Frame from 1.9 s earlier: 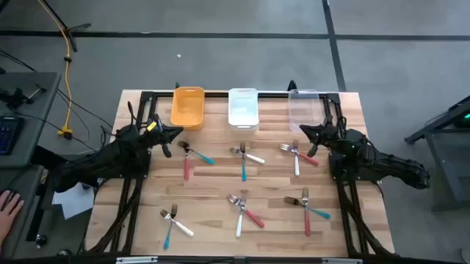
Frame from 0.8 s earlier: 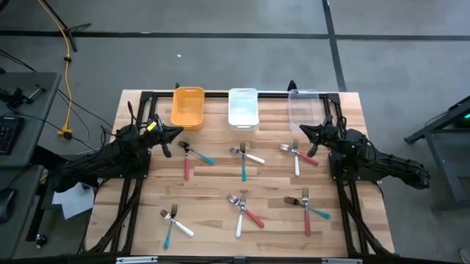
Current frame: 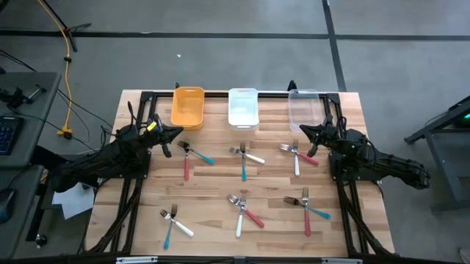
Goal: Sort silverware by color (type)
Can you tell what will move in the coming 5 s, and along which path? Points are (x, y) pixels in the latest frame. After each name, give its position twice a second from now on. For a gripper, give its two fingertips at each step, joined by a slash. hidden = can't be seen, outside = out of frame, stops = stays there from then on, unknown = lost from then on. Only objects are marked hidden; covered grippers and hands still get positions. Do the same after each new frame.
white-handled fork: (248, 155) (248, 155) (248, 155) (248, 155) (248, 155) (248, 155) (248, 155) (248, 155) (246, 152) (240, 147) (237, 146)
robot's right gripper: (300, 126)/(300, 126) (300, 126)/(300, 126) (306, 119)/(306, 119) (291, 125)/(291, 125) (270, 140)/(270, 140) (250, 155)/(253, 150) (246, 160)/(249, 154) (247, 158)/(248, 157) (247, 155)/(248, 153) (234, 151)/(234, 149) (229, 145)/(229, 143)

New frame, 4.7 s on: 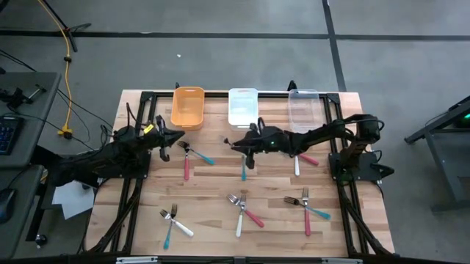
white-handled fork: (237, 146) (236, 146) (236, 145) (235, 145) (234, 145) hidden hidden hidden (189, 111) stops
robot's left gripper: (185, 133)/(185, 133) (191, 135)/(191, 138) (207, 136)/(208, 143) (231, 140)/(230, 148) (237, 145)/(236, 150) (234, 140)/(234, 141) (201, 101)/(202, 102) (195, 105)/(195, 105) (193, 107)/(193, 107) (193, 109)/(193, 110) (190, 102)/(192, 105)

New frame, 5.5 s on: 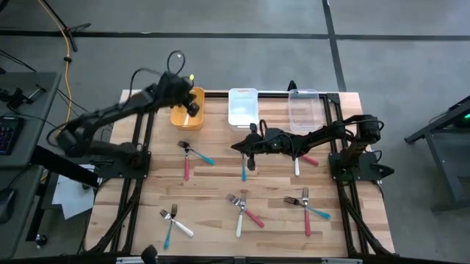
teal-handled fork: (196, 153) (196, 153) (196, 153) (196, 153) (196, 153) (196, 152) (203, 147) (238, 135) (272, 122) (301, 112) (305, 112)
robot's left gripper: (196, 97)/(196, 97) (200, 116)/(200, 116) (197, 127)/(197, 127) (192, 121)/(192, 121) stops
robot's right gripper: (232, 147)/(232, 147) (232, 147)/(232, 146) (224, 152)/(224, 150) (203, 160)/(205, 152) (197, 155)/(200, 149) (199, 153)/(199, 153) (200, 146)/(201, 145) (221, 137)/(221, 136) (262, 124)/(263, 123) (301, 113)/(301, 113) (307, 110)/(307, 110)

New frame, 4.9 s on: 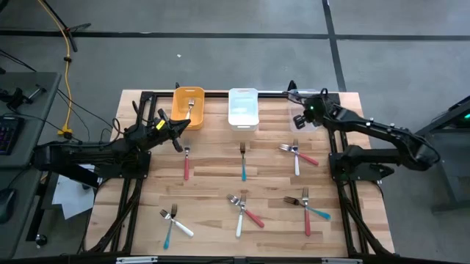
robot's right gripper: (306, 111)/(306, 111) (305, 113)/(305, 112) (304, 114)/(304, 114) (303, 113)/(306, 112) (306, 111)/(306, 110) (309, 122)/(309, 122) (305, 116)/(308, 115) (304, 119)/(305, 118) (303, 112)/(304, 112) (302, 117)/(303, 117) (302, 112)/(306, 110)

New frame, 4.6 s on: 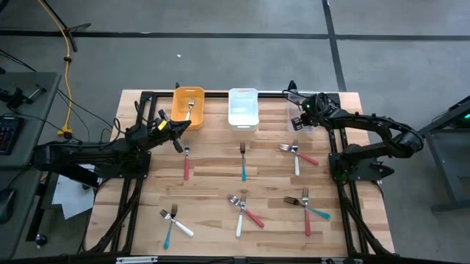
pink-handled fork: (299, 154) (299, 154) (299, 154) (299, 154) (299, 154) (299, 154) (299, 154) (299, 154) (298, 150) (278, 136) (260, 111)
robot's right gripper: (302, 118)/(304, 117) (300, 110)/(304, 108) (289, 130)/(290, 130) (298, 149)/(300, 144) (299, 156)/(302, 150) (300, 157)/(303, 151) (302, 159)/(304, 153) (303, 156)/(304, 154) (302, 153)/(303, 152) (274, 144)/(275, 143) (254, 116)/(255, 115)

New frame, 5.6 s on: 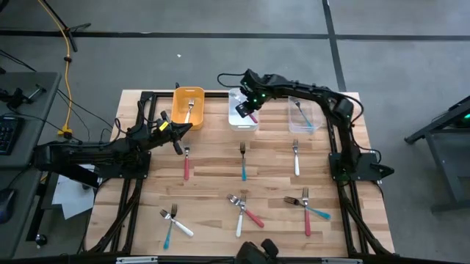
robot's left gripper: (192, 124)/(192, 124) (192, 124)/(192, 124) (192, 124)/(192, 124) (192, 124)/(192, 124) (193, 125)/(193, 125) (194, 129)/(194, 129) (196, 137)/(196, 137) (196, 134)/(196, 134) stops
robot's right gripper: (245, 112)/(246, 111) (246, 111)/(248, 110) (248, 110)/(250, 109) (246, 108)/(250, 106) (237, 107)/(237, 107) (244, 121)/(244, 121) (254, 145)/(254, 145) (257, 152)/(257, 152) (268, 172)/(269, 168) (291, 196)/(294, 187) (296, 205)/(301, 196)

